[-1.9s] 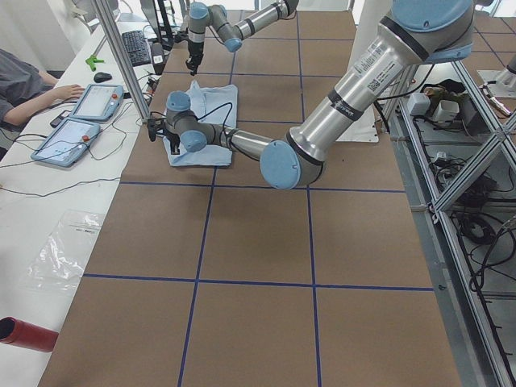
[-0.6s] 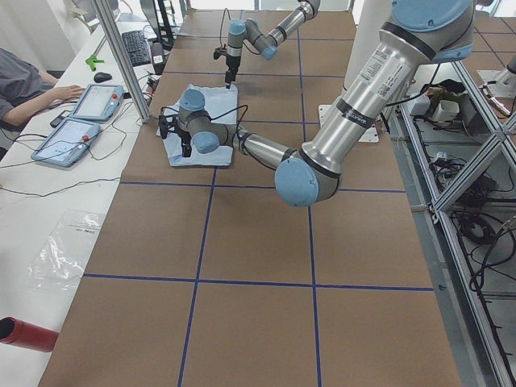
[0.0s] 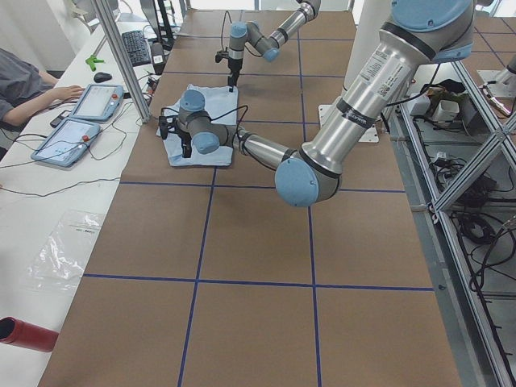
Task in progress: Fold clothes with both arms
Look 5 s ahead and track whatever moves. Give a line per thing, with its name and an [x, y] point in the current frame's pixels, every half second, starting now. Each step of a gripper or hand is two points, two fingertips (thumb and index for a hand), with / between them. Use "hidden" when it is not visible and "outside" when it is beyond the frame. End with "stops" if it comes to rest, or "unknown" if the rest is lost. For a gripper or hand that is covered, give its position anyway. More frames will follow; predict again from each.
light blue shirt: [202, 126] [205, 122] [216, 115] [241, 101] [269, 95] [275, 95] [279, 95] stops
robot's left gripper: [185, 156]/[183, 138] [185, 157]/[183, 138] [185, 156]/[183, 138] [191, 155]/[188, 137] [197, 155]/[194, 136] [209, 148]/[207, 130] [248, 132]/[243, 115] [273, 127]/[267, 113] [274, 131]/[268, 118] stops
robot's right gripper: [231, 92]/[235, 87] [234, 88]/[234, 87] [253, 75]/[253, 75] [295, 69]/[295, 69] [332, 71]/[331, 70] [323, 72]/[319, 69] [291, 60]/[290, 58] [280, 57]/[280, 54] stops

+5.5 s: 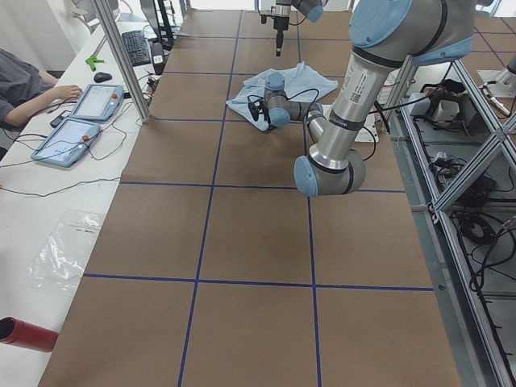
light blue shirt: [279, 95] [276, 98] [271, 101] [257, 107] [242, 113] [239, 115] stops
hand on the right: [75, 87]/[83, 90] [68, 85]/[77, 89] [62, 83]/[71, 87] [62, 83]/[73, 87] [63, 84]/[74, 88] [62, 85]/[73, 88] [62, 86]/[71, 89] stops
robot's left gripper: [270, 129]/[266, 120] [263, 123]/[263, 123] [239, 128]/[239, 128] [206, 126]/[206, 126] [187, 127]/[187, 127] [184, 134]/[183, 126] [199, 144]/[197, 127] [218, 143]/[217, 125] [225, 144]/[224, 127] stops
robot's right gripper: [278, 57]/[278, 54] [277, 57]/[278, 54] [276, 56]/[276, 53] [274, 56]/[275, 53] [273, 56]/[274, 53] [269, 59]/[269, 56] [271, 75]/[271, 69] [280, 98]/[278, 88] [284, 110]/[279, 98] stops

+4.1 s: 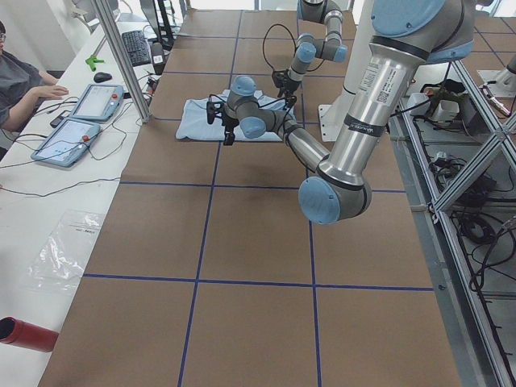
robot's left gripper: [225, 145]/[224, 127] [226, 145]/[224, 127] [226, 143]/[225, 125] [227, 142]/[226, 125] [227, 142]/[226, 125] [227, 143]/[226, 125] [229, 143]/[228, 125] [229, 142]/[228, 124] [230, 140]/[228, 123] [230, 139]/[229, 121] [232, 135]/[230, 117]
robot's right gripper: [284, 111]/[279, 98] [283, 110]/[278, 97] [279, 106]/[275, 93] [273, 84]/[269, 71] [262, 82]/[257, 70] [251, 96]/[247, 84] [254, 104]/[250, 91] [256, 106]/[252, 93] [257, 106]/[252, 93] [251, 96]/[246, 83] [249, 78]/[243, 66]

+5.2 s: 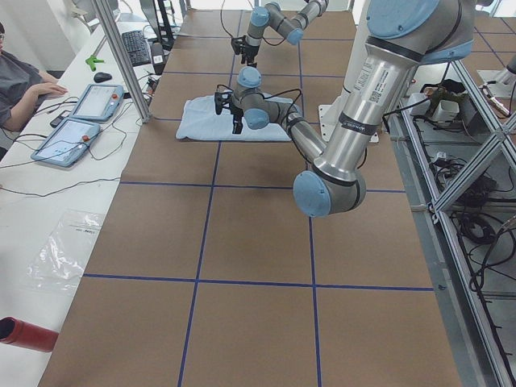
robot's left gripper: [234, 133]/[232, 116] [260, 127]/[257, 110] [292, 135]/[286, 119] [295, 142]/[290, 128] [293, 140]/[290, 130] [290, 140]/[287, 132] [290, 138]/[288, 133] [287, 133]/[287, 133] [286, 128]/[286, 128] stops
robot's right gripper: [248, 76]/[243, 65] [255, 73]/[252, 64] [262, 75]/[261, 66] [264, 75]/[263, 67] [264, 75]/[263, 66] [264, 75]/[263, 66] [264, 75]/[263, 66] [265, 76]/[264, 67] [275, 86]/[276, 78] [284, 100]/[290, 92] [284, 104]/[293, 96]

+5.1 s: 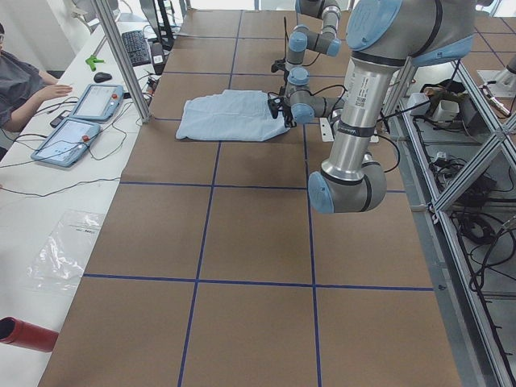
robot's right gripper: [284, 105]/[294, 96] [285, 108]/[294, 99] [286, 110]/[295, 100] [287, 110]/[296, 101] [288, 110]/[294, 103] [288, 109]/[293, 104] [289, 106]/[289, 106] [289, 107]/[289, 106] [285, 109]/[292, 102] stops

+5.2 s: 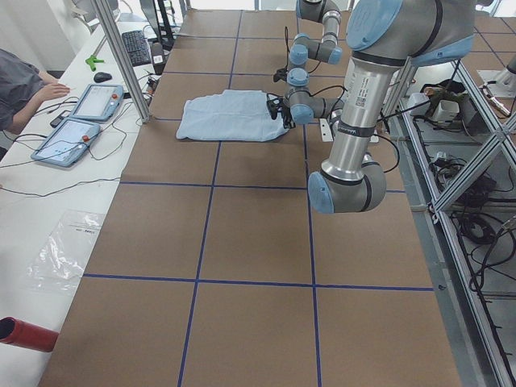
light blue shirt: [235, 116] [236, 116] [236, 116] [237, 116] [239, 116] [244, 115] [249, 115] [267, 116] [266, 119] [262, 120] [260, 121]
robot's left gripper: [284, 128]/[284, 128] [284, 128]/[284, 128] [284, 129]/[284, 128] [284, 129]/[284, 128] [284, 128]/[284, 128] [288, 119]/[288, 118] [306, 107]/[306, 107] [322, 102]/[322, 102] [307, 110]/[307, 110] [281, 118]/[281, 118] [264, 122]/[264, 122]
robot's right gripper: [286, 111]/[294, 102] [287, 111]/[294, 103] [288, 110]/[293, 105] [290, 108]/[290, 108] [289, 105]/[289, 105] [290, 98]/[290, 98] [304, 92]/[304, 92] [317, 85]/[317, 85] [302, 88]/[302, 88] [288, 90]/[288, 89] [273, 89]/[273, 89]

